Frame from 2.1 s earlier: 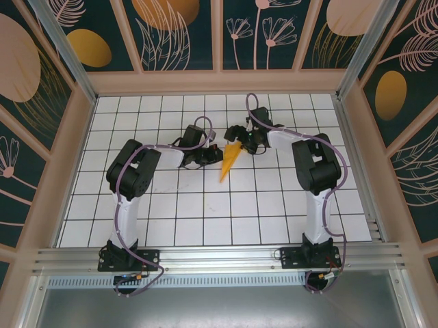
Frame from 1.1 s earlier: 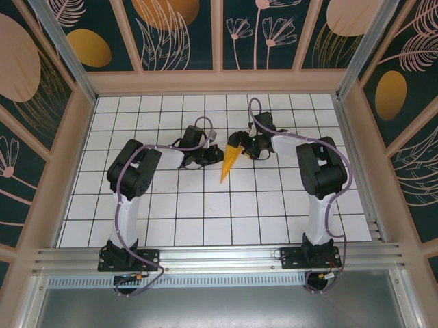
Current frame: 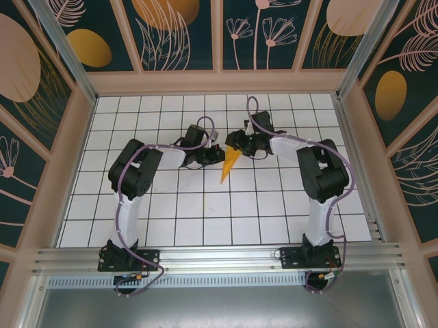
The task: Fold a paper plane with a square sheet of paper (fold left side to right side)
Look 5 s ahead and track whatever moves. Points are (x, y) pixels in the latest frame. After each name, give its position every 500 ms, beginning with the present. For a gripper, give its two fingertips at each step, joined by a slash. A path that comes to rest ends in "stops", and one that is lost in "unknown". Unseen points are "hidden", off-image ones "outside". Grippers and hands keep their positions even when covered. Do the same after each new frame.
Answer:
robot's left gripper: (226, 158)/(226, 158) (226, 158)/(226, 158) (226, 158)/(226, 158) (217, 163)/(222, 163) (232, 167)/(235, 166) (232, 167)/(236, 167) (231, 169)/(235, 169) (230, 171)/(232, 171) stops
robot's right gripper: (227, 143)/(235, 148) (227, 146)/(236, 151) (229, 148)/(237, 153) (229, 148)/(237, 153) (229, 148)/(237, 153) (229, 148)/(237, 153) (229, 148)/(237, 153) (230, 147)/(238, 152) (234, 150)/(236, 151) (230, 157)/(232, 158) (230, 153)/(232, 154)

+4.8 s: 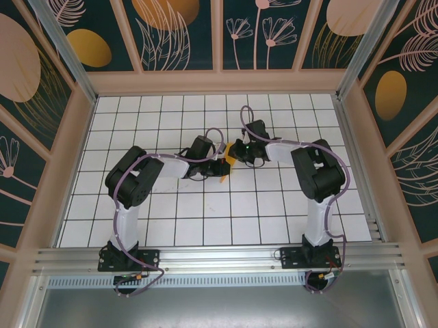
robot's left gripper: (230, 171)/(230, 171) (230, 171)/(230, 171) (230, 171)/(230, 171) (230, 171)/(230, 171) (230, 171)/(230, 171) (227, 175)/(227, 175) (222, 179)/(222, 179) (217, 184)/(217, 184) (209, 188)/(209, 188) (221, 179)/(221, 179) (216, 187)/(216, 187)
robot's right gripper: (229, 154)/(231, 155) (230, 154)/(232, 154) (233, 148)/(235, 149) (248, 134)/(250, 135) (228, 147)/(231, 148) (230, 152)/(233, 153) stops

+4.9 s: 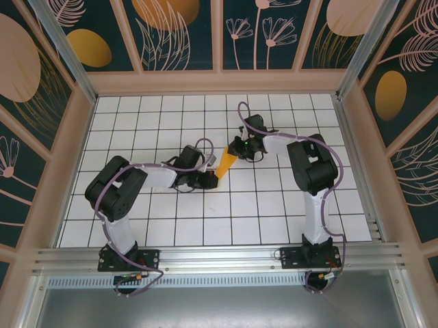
orange paper plane: (227, 161) (231, 158) (231, 159) (233, 162) (239, 165) (244, 166) (243, 163) (240, 155) (240, 149) (240, 143) (240, 138)
robot's left gripper: (218, 184)/(218, 184) (209, 181)/(212, 181) (195, 161)/(201, 161) (193, 158)/(199, 157) (190, 152)/(198, 151) (184, 145)/(201, 143) (183, 146)/(200, 145) (176, 142)/(197, 141) (170, 145)/(194, 144) (171, 146)/(194, 144) (152, 141)/(175, 135)
robot's right gripper: (229, 153)/(232, 154) (231, 143)/(241, 147) (233, 151)/(248, 156) (237, 164)/(237, 164) (252, 167)/(255, 168) (252, 165)/(263, 168) (240, 174)/(246, 175) (240, 152)/(240, 152) (239, 141)/(240, 141) (237, 145)/(243, 145) (249, 131)/(269, 131)

